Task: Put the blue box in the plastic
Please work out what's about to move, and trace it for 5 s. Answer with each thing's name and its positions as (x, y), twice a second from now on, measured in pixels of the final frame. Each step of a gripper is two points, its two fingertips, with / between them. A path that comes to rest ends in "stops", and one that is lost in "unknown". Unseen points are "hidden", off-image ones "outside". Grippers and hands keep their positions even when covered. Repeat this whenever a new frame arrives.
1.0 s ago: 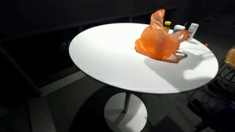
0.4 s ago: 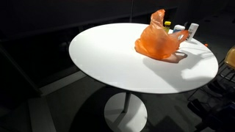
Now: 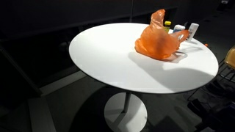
blue box with white lid: (177, 33) (177, 33) (177, 33) (177, 33) (177, 33) (177, 33) (177, 33) (177, 33) (172, 26) (166, 18) (159, 18)
black robot gripper: (221, 8)/(232, 9) (209, 8)/(221, 8) (197, 8)/(209, 7) (193, 8)/(206, 8) (188, 12)/(201, 12) (181, 19)/(194, 19) (175, 26)/(186, 27) (173, 28)/(183, 30) (168, 22)/(177, 23) (162, 13)/(171, 15) (154, 13)/(163, 14)

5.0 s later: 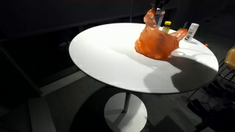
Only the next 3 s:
blue box with white lid: (159, 18) (156, 24) hidden hidden hidden hidden hidden
black robot gripper: (154, 13)/(163, 14) (151, 19)/(160, 20) (149, 24)/(158, 25) (148, 29)/(156, 30) (153, 21)/(168, 22) (157, 16)/(171, 18) outside

